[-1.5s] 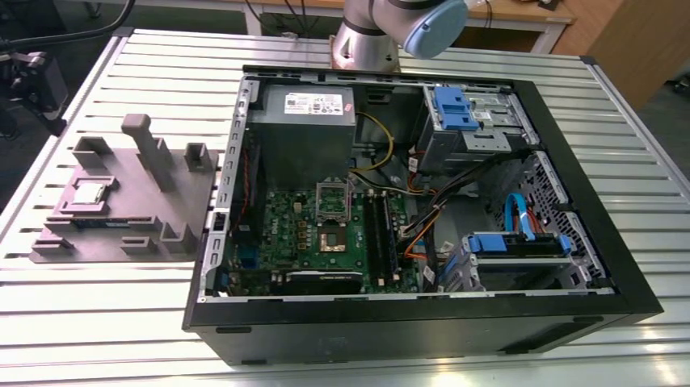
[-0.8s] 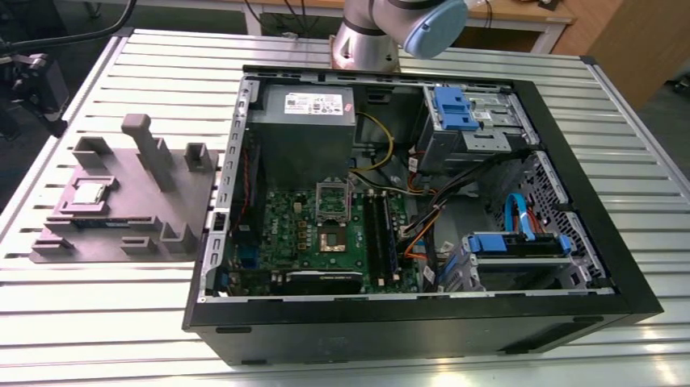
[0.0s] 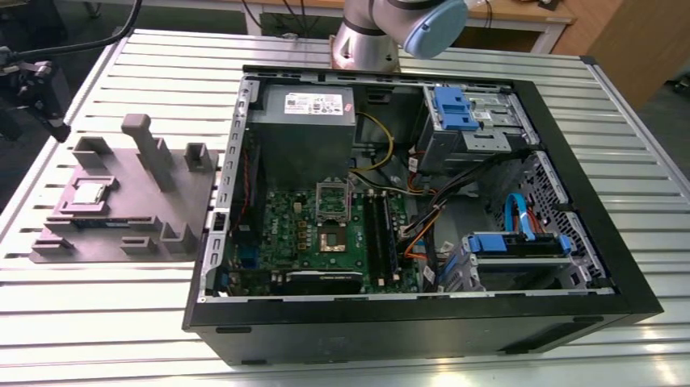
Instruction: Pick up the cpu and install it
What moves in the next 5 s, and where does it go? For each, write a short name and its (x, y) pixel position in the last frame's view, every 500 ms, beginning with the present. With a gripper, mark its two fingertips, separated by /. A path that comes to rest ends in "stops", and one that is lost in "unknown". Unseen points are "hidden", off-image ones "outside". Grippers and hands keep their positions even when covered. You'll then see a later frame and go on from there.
gripper: (70, 146)/(28, 146) (77, 150)/(35, 150) (82, 155)/(41, 155) (86, 160)/(45, 160) (89, 165)/(50, 165) (92, 170)/(53, 170) (95, 174)/(57, 174) (98, 178)/(61, 178) (99, 179)/(62, 179) stops

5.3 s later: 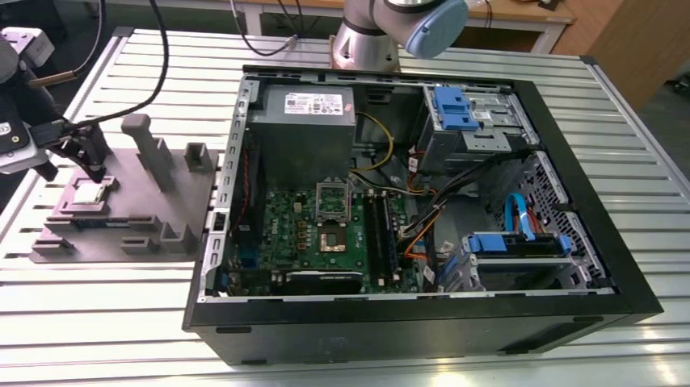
gripper: (105, 185)/(63, 185) (108, 189)/(67, 189) (110, 194)/(70, 194) (113, 197)/(73, 197) (115, 199)/(75, 199) (115, 199)/(76, 199) (116, 200)/(77, 200) (117, 202)/(78, 202) stops

